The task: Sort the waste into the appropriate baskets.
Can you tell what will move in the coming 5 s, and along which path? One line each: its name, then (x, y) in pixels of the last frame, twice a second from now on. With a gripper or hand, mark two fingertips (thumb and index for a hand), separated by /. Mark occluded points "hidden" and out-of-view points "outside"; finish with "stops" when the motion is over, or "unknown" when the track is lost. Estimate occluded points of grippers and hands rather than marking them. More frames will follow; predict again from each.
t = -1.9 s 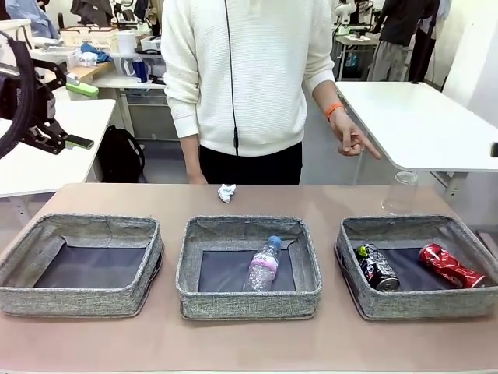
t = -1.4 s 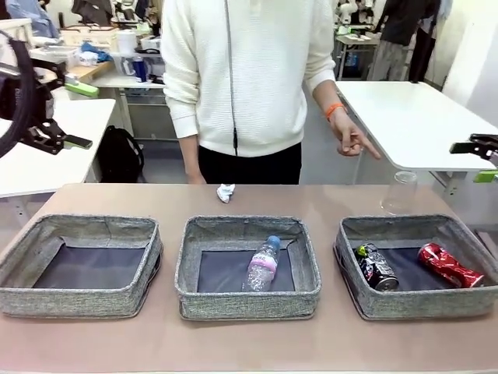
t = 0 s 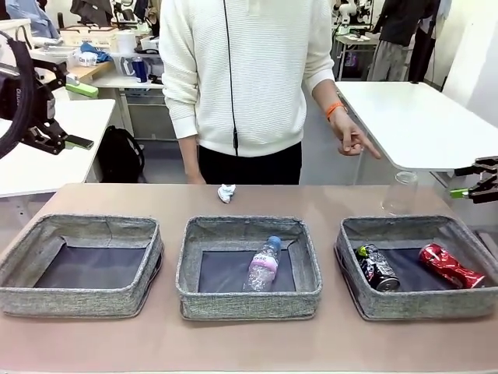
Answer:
clear plastic cup: (400, 194) (400, 194) (399, 194) (399, 194) (398, 194) (397, 194) (415, 181) (444, 160) (474, 138) (482, 137) (450, 118)
hand on the left: (206, 193)/(200, 206) (206, 193)/(200, 206) (207, 193)/(200, 206) (207, 193)/(201, 206) (207, 193)/(201, 206) (208, 193)/(201, 206) (205, 193)/(199, 206) (199, 193)/(194, 206) (194, 193)/(189, 206) (188, 192)/(183, 206) (185, 192)/(179, 206)
hand on the right: (346, 151)/(380, 158) (346, 151)/(379, 158) (345, 151)/(379, 158) (345, 151)/(378, 158) (346, 152)/(379, 159) (347, 152)/(379, 159) (339, 156)/(369, 163) (326, 161)/(351, 169) (312, 166)/(333, 175) (290, 181)/(301, 192) (280, 187)/(287, 200)
robot's right gripper: (455, 173)/(452, 192) (433, 174)/(432, 192) (414, 174)/(414, 192) (401, 180)/(401, 197) (398, 187)/(399, 199) (396, 188)/(396, 195) (398, 188)/(398, 193) (410, 179)/(410, 184) (477, 118)/(478, 124) (475, 143)/(478, 149) (479, 140)/(479, 144)

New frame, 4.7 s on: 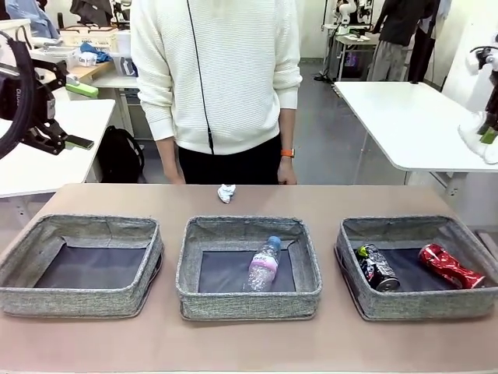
clear plastic cup: (482, 138) (429, 104) (374, 80) (341, 73) (326, 67) (284, 55) (261, 63) (256, 74) stops
hand on the left: (186, 192)/(181, 206) (185, 192)/(179, 206) (186, 192)/(180, 206) (194, 192)/(188, 205) (204, 191)/(198, 204) (211, 191)/(204, 205) (217, 191)/(211, 204) (224, 190)/(217, 203) (227, 190)/(220, 203) (213, 192)/(207, 205) (211, 192)/(205, 206)
hand on the right: (280, 187)/(287, 199) (280, 187)/(286, 200) (281, 189)/(287, 201) (286, 191)/(291, 204) (293, 194)/(298, 206) (299, 195)/(302, 208) (304, 196)/(307, 209) (310, 195)/(313, 208) (314, 195)/(317, 207) (300, 196)/(303, 208) (294, 186)/(300, 199)
robot's right gripper: (482, 136)/(485, 142) (456, 117)/(452, 118) (370, 81)/(360, 80) (329, 70)/(318, 75) (324, 68)/(310, 70) (279, 43)/(257, 40) (270, 63)/(248, 63) (267, 72)/(246, 71) stops

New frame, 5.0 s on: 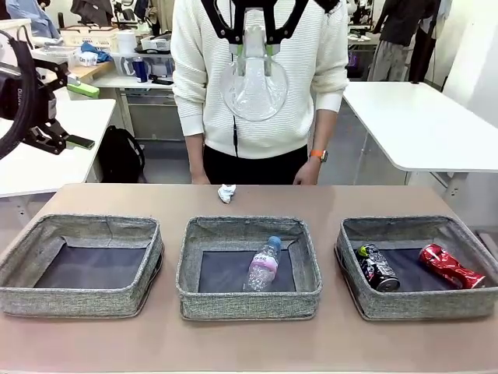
clear plastic cup: (254, 77) (254, 77) (254, 77) (252, 91) (247, 126) (247, 163) (252, 201) (256, 236) (250, 261) (224, 280) (225, 280)
plastic bottle with pink label and blue cap: (262, 268) (262, 268) (262, 268) (262, 268) (262, 268) (262, 268) (262, 268) (262, 268) (265, 268) (274, 268) (273, 268)
hand on the right: (294, 186)/(300, 199) (273, 180)/(283, 199) (252, 173)/(265, 198) (239, 169)/(255, 197) (240, 170)/(256, 198) (241, 170)/(256, 198) (241, 170)/(257, 198) (241, 170)/(257, 198) (242, 170)/(258, 198) (245, 169)/(260, 194) (257, 164)/(266, 178)
robot's right gripper: (266, 74)/(245, 73) (266, 74)/(245, 73) (266, 74)/(245, 73) (266, 74)/(245, 73) (255, 96)/(235, 95) (270, 194)/(251, 191) (272, 220)/(256, 218) (264, 223)/(246, 221) (271, 221)/(240, 217) (283, 214)/(237, 207) (269, 200)/(227, 177)

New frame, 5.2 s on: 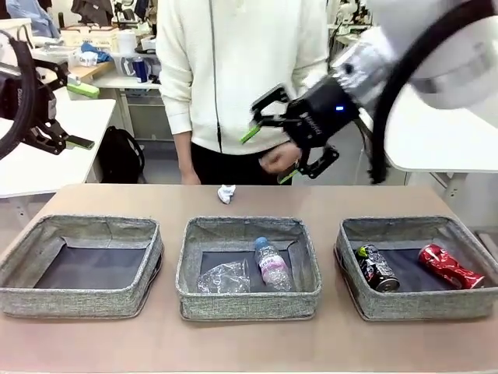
hand on the left: (202, 191)/(195, 204) (189, 192)/(182, 205) (197, 192)/(190, 205) (204, 192)/(198, 205) (212, 192)/(205, 205) (216, 189)/(209, 203) (228, 145)/(223, 164) (230, 147)/(225, 168) stops
hand on the right: (261, 162)/(268, 171) (280, 191)/(286, 203) (285, 192)/(290, 205) (291, 194)/(295, 206) (296, 196)/(299, 208) stops
robot's left gripper: (98, 98)/(94, 144) (98, 98)/(94, 144) (98, 98)/(94, 144) (98, 98)/(94, 144) (98, 98)/(94, 144) (98, 98)/(94, 144) (98, 98)/(94, 144) (98, 98)/(94, 144) outside outside outside
robot's right gripper: (276, 179)/(242, 141) (346, 148)/(358, 85) (365, 159)/(377, 102) (367, 154)/(381, 96) stops

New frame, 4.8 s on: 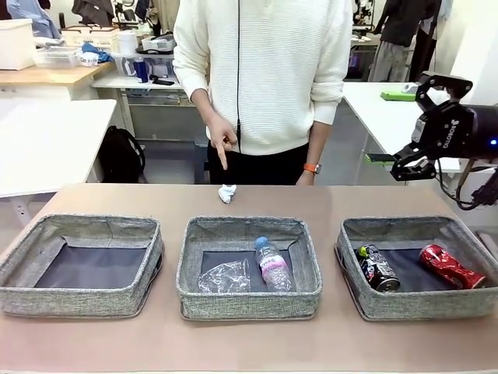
robot's left gripper: outside outside outside (86, 100)/(43, 117) (217, 125)/(178, 135) (218, 126)/(179, 136) (239, 177)/(207, 176) (244, 188)/(216, 185) (248, 191)/(220, 189) (245, 185)/(218, 186) (240, 187)/(215, 188)

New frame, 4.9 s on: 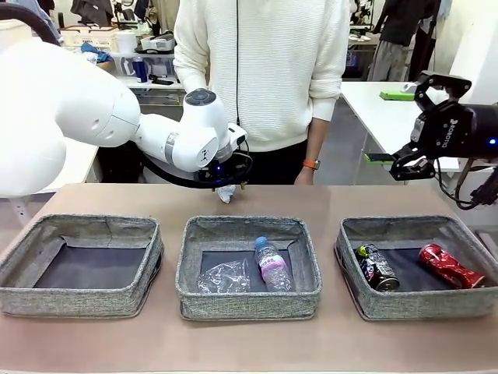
crumpled white paper: (226, 193) (226, 193) (226, 194) (199, 178) (171, 162) (143, 146) (156, 132) (191, 95) (243, 74) (264, 74) (262, 74)
hand on the left: (230, 150)/(225, 171) (230, 150)/(225, 171) (229, 150)/(224, 171) (216, 163)/(211, 181) (203, 176)/(198, 192) (191, 189)/(184, 203) (188, 189)/(182, 203) (190, 190)/(184, 203) (201, 190)/(195, 203) (208, 190)/(202, 203) (211, 190)/(204, 203)
hand on the right: (294, 192)/(298, 204) (294, 192)/(298, 204) (294, 192)/(298, 204) (287, 191)/(291, 204) (280, 191)/(285, 203) (272, 190)/(278, 203) (271, 191)/(276, 203) (272, 191)/(278, 203) (283, 191)/(288, 204) (290, 192)/(294, 205) (291, 193)/(296, 205)
robot's left gripper: (241, 187)/(214, 188) (236, 190)/(216, 191) (229, 193)/(222, 193) (225, 195)/(222, 195) (200, 180)/(197, 180) (148, 148)/(144, 148) (152, 152)/(148, 152) (189, 84)/(183, 85) (246, 86)/(241, 86) (259, 83)/(254, 83) (258, 83)/(253, 83)

